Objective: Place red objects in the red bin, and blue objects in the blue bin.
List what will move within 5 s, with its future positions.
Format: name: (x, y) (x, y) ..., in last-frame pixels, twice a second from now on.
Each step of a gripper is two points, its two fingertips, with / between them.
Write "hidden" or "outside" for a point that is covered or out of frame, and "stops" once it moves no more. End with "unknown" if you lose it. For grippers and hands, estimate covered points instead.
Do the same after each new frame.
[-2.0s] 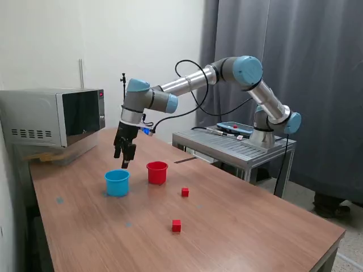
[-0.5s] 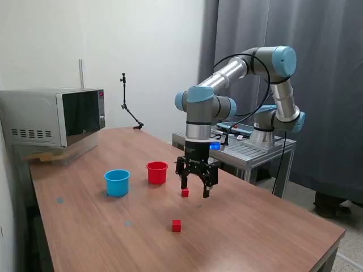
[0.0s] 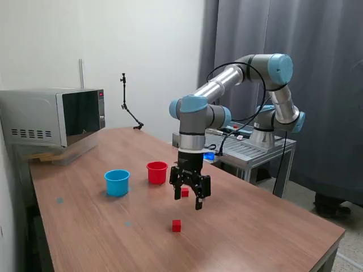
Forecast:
robot gripper: (178, 198)/(199, 209) (181, 205)/(198, 218) (194, 209)/(205, 224) (189, 207)/(198, 222) (184, 204)/(192, 220) (178, 204)/(186, 219) (176, 206)/(187, 220) (176, 209)/(188, 223) (177, 212)/(188, 226) (176, 214)/(186, 230) (176, 215)/(185, 231)

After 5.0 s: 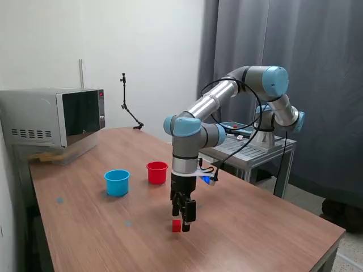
red cube: (176, 226) (176, 226) (176, 226) (176, 226) (177, 226) (177, 227) (177, 227) (176, 225) (171, 208) (156, 180) (153, 162)
robot gripper: (176, 215)/(185, 231) (176, 215)/(186, 231) (176, 214)/(186, 230) (176, 214)/(186, 230) (177, 217)/(184, 231) (177, 220)/(183, 231) (178, 224)/(181, 231) (177, 222)/(180, 227) (171, 206)/(174, 211) (157, 178)/(157, 182) (154, 160)/(153, 163)

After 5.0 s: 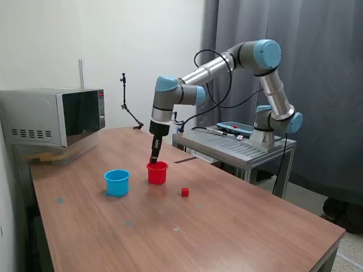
red cube: (153, 162) (161, 157) (162, 158) (160, 156) hidden hidden hidden hidden hidden hidden hidden
robot gripper: (154, 160)/(153, 163) (161, 155)/(161, 159) (162, 156)/(162, 159) (160, 154)/(160, 158) (159, 152)/(159, 158) (168, 155)/(168, 163) (179, 160)/(180, 169) (190, 164)/(192, 175) (192, 167)/(198, 178) (195, 169)/(204, 180) (191, 175)/(200, 186)

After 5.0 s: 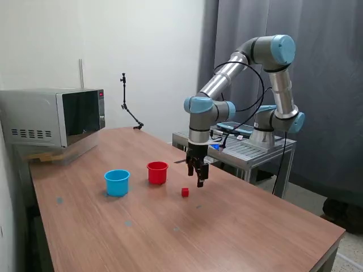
robot gripper: (191, 175)/(200, 186) (192, 180)/(199, 192) (192, 182)/(197, 194) (189, 184)/(193, 197) stops

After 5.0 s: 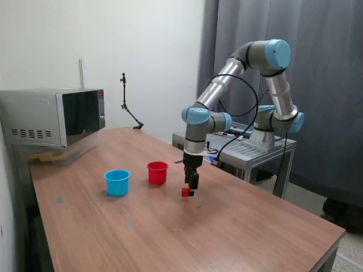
red cube: (185, 192) (185, 192) (172, 194) (125, 199) stops
robot gripper: (187, 182)/(191, 196) (188, 184)/(192, 196) (189, 189)/(190, 193) (189, 191)/(190, 192) (181, 186)/(183, 194) (166, 184)/(167, 194) (155, 184)/(155, 195) (147, 189)/(146, 200) (144, 192)/(143, 202) (137, 191)/(137, 200) (129, 190)/(129, 198)

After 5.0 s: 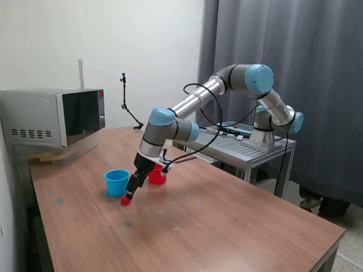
red cube: (125, 199) (125, 199) (125, 199) (125, 199) (125, 199) (125, 199) (126, 194) (142, 181) (157, 166) (155, 157) (154, 158)
robot gripper: (129, 190)/(129, 198) (124, 188)/(121, 196) (124, 189)/(121, 197) (124, 191)/(122, 199) (125, 193)/(123, 201) (126, 197)/(125, 201) (127, 192)/(126, 195) (143, 179)/(142, 182) (157, 165)/(157, 167) (156, 155)/(153, 158) (155, 156)/(152, 159)

